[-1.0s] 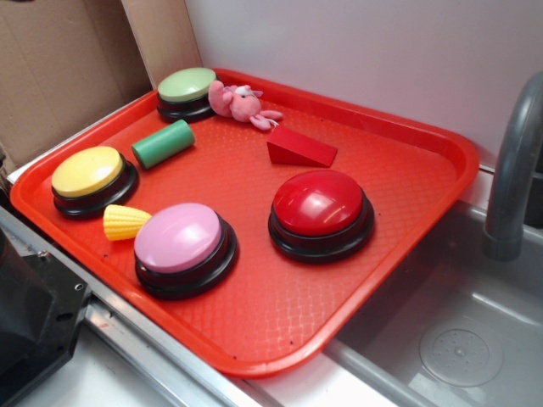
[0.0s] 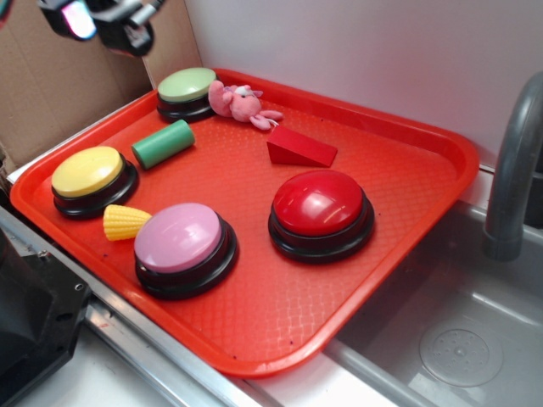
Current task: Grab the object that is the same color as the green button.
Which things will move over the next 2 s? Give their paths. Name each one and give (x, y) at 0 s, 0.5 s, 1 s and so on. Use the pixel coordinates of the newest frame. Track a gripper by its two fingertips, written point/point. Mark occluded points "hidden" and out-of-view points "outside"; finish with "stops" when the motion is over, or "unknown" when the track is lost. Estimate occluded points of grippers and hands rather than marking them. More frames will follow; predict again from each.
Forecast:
green cylinder block: (163, 144) (163, 144) (163, 144) (157, 143) (149, 108)
robot's right gripper: (89, 42)/(135, 53) (140, 88)/(186, 99) (159, 138)/(199, 152) (164, 152)/(195, 162) (153, 114)/(187, 120)

